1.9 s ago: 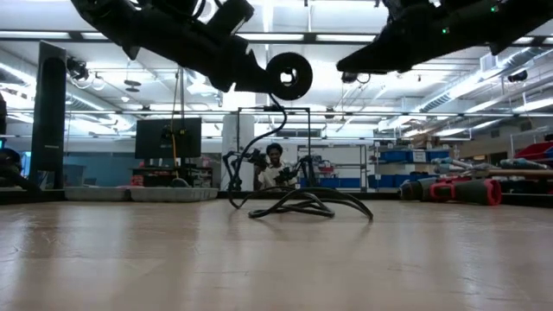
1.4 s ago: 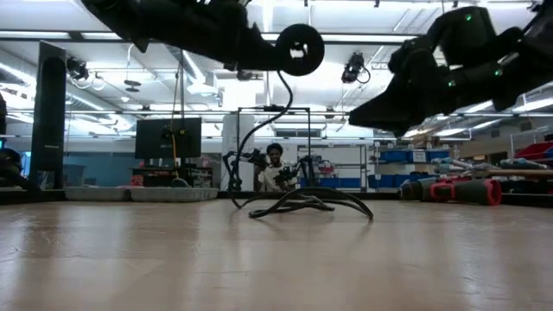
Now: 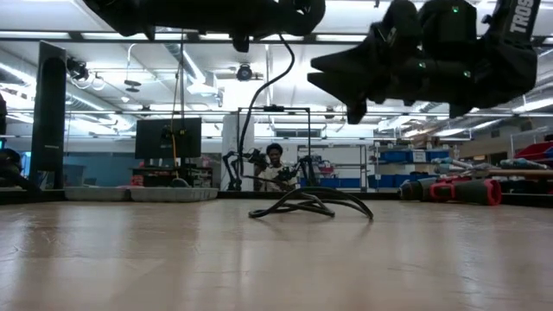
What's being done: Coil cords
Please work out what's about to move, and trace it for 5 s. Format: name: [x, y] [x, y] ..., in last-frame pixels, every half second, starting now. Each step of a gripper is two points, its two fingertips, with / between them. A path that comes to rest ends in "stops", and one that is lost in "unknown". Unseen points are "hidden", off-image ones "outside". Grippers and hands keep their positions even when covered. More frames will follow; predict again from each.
black spool: [302, 10] [296, 2] [290, 0] [300, 5] [304, 7] [301, 14] [288, 36] [280, 53] [280, 85] [285, 56] [288, 38]
black cord: [289, 171] [289, 167] [289, 165] [289, 169] [289, 171] [293, 174] [301, 174] [304, 173] [301, 173] [298, 170] [297, 169]
robot's left gripper: [305, 19]/[305, 18] outside outside [309, 17]/[309, 17] [309, 18]/[309, 18] [307, 24]/[307, 24] [280, 57]/[280, 57] [277, 60]/[277, 60] [273, 88]/[273, 88] [274, 52]/[274, 52] [281, 34]/[281, 34]
robot's right gripper: [312, 65]/[308, 78] [290, 55]/[288, 66] [281, 55]/[281, 65] [275, 62]/[275, 69] [276, 72]/[276, 75] [280, 90]/[280, 90] [311, 95]/[311, 95] [319, 79]/[319, 79] [310, 68]/[309, 68] [316, 64]/[315, 64] [291, 53]/[290, 53]

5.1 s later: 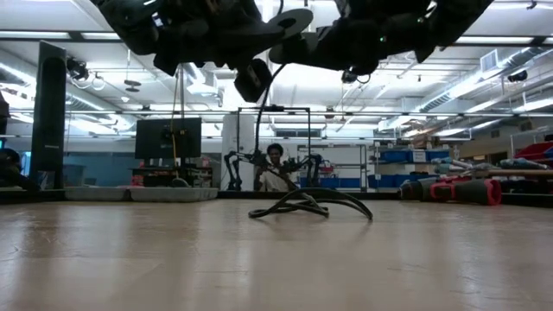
black spool: [289, 35] [291, 9] [292, 1] hidden hidden hidden [297, 36] [292, 70] [289, 81] [291, 77] [295, 70]
black cord: [296, 168] [301, 166] [304, 164] [303, 163] [309, 164] [322, 166] [332, 170] [337, 176] [327, 185] stops
robot's left gripper: [282, 32]/[282, 32] outside outside outside outside outside [296, 52]/[296, 52] [285, 93]/[285, 93] [281, 93]/[281, 93] [283, 88]/[283, 88] [289, 76]/[289, 76]
robot's right gripper: [286, 58]/[285, 58] [281, 31]/[280, 32] [281, 30]/[281, 31] [283, 38]/[282, 39] [282, 49]/[281, 51] [285, 54]/[284, 57] [319, 93]/[316, 96] [336, 102]/[332, 106] [338, 65]/[334, 69] [355, 143]/[353, 144] [334, 153]/[332, 151]

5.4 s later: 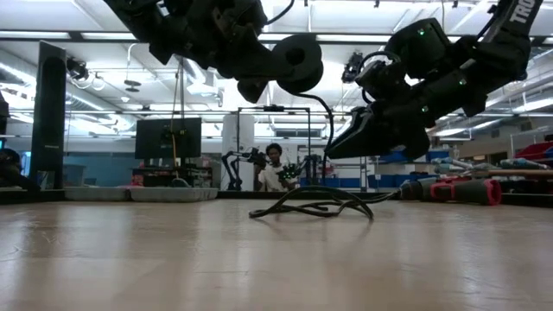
black spool: [297, 64] [297, 65] [296, 69] [289, 85] [293, 81] [304, 61] [308, 50] [317, 33] [321, 28] [326, 20] [330, 3]
black cord: [324, 186] [324, 186] [324, 186] [327, 183] [328, 173] [316, 169] [310, 168] [312, 166] [314, 165] [320, 163] [324, 159]
robot's left gripper: [292, 72]/[292, 72] [293, 73]/[293, 73] [293, 73]/[293, 73] [277, 101]/[277, 101] [285, 86]/[285, 86] [295, 68]/[295, 68] [301, 63]/[301, 63] [314, 48]/[314, 48] [318, 47]/[318, 47] [323, 36]/[323, 36] [332, 9]/[332, 9]
robot's right gripper: [330, 155]/[327, 153] [325, 148]/[323, 146] [324, 146]/[324, 146] [340, 114]/[340, 114] [334, 73]/[334, 73] [304, 65]/[304, 65] [287, 57]/[287, 57] [293, 61]/[293, 61] [298, 60]/[298, 60] [311, 56]/[309, 58] [313, 40]/[311, 41]

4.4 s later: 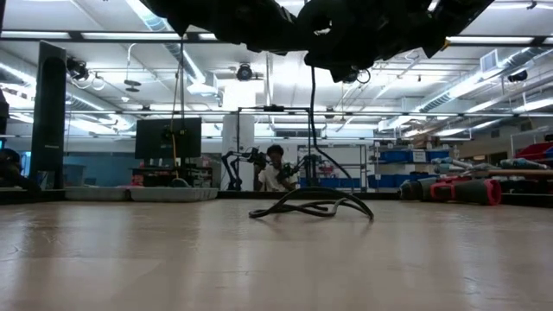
black spool: [325, 23] [330, 4] [330, 0] [329, 0] [328, 0] hidden hidden hidden [330, 0] [320, 22] [315, 37]
black cord: [319, 163] [323, 160] [325, 156] [319, 155] [314, 154] [312, 155] [312, 155] [312, 155] [316, 158] [329, 169] [336, 173]
robot's left gripper: [321, 42]/[321, 42] [331, 13]/[331, 13] outside outside outside outside outside outside outside [319, 37]/[319, 37] [301, 62]/[301, 62]
robot's right gripper: [310, 60]/[308, 62] [314, 41]/[313, 43] [319, 35]/[317, 37] [324, 41]/[322, 43] [327, 51]/[322, 56] [324, 87]/[321, 91] [333, 122]/[331, 125] [318, 134]/[316, 137] [320, 146]/[320, 146] [356, 165]/[356, 165] [375, 133]/[374, 133]

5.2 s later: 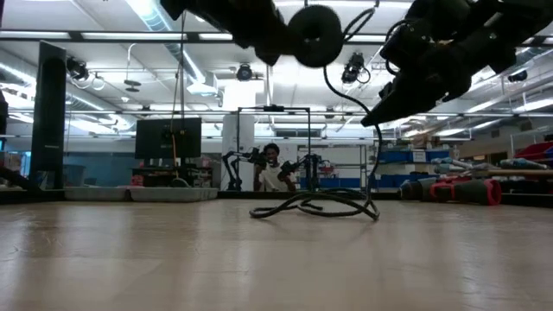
black spool: [315, 36] [327, 69] [337, 66] [346, 40] [354, 13] [350, 7] [328, 22] [307, 50] [298, 46] [296, 33] [298, 33]
black cord: [337, 171] [337, 161] [334, 159] [330, 163] [325, 167] [331, 172] [339, 174] [345, 170] [343, 154] [324, 134] [330, 133]
robot's left gripper: [307, 51]/[307, 51] [319, 91]/[319, 91] [327, 84]/[327, 84] [334, 69]/[334, 69] [347, 25]/[347, 25] [346, 20]/[346, 20] [316, 47]/[316, 47] [300, 69]/[300, 69] [274, 59]/[274, 59] [282, 42]/[282, 42] [284, 42]/[284, 42]
robot's right gripper: [365, 123]/[364, 123] [347, 99]/[347, 100] [329, 76]/[329, 76] [325, 104]/[325, 104] [342, 130]/[342, 130] [369, 167]/[368, 167] [396, 187]/[396, 187] [406, 164]/[406, 164] [405, 106]/[404, 106] [358, 6]/[357, 6] [371, 24]/[371, 24]

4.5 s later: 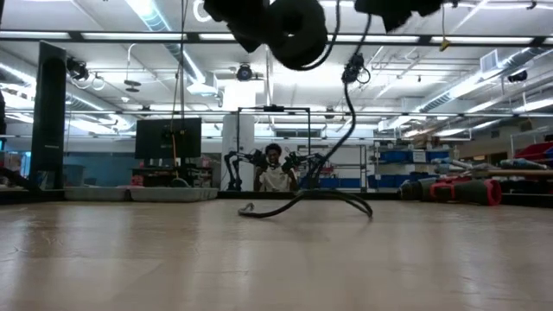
black spool: [296, 33] [298, 33] [299, 34] [302, 30] [320, 24] [328, 15] [330, 9] [329, 11] [328, 16] [333, 12] [335, 10]
black cord: [324, 134] [330, 133] [335, 132] [325, 130] [312, 149] [311, 155] [311, 166] [303, 177] [295, 182] stops
robot's left gripper: [282, 42]/[282, 42] [284, 42]/[284, 42] [288, 48]/[288, 48] [290, 43]/[290, 43] [306, 37]/[306, 37] [314, 27]/[314, 27] [318, 15]/[318, 15] [320, 20]/[320, 20] [312, 40]/[312, 40] [318, 35]/[318, 35] [329, 22]/[329, 22]
robot's right gripper: [358, 6]/[357, 6] [371, 24]/[371, 24] outside outside outside [307, 21]/[306, 21] [302, 55]/[301, 55] [326, 86]/[326, 86] [345, 103]/[344, 103] [346, 99]/[342, 103] [338, 105]/[336, 107]

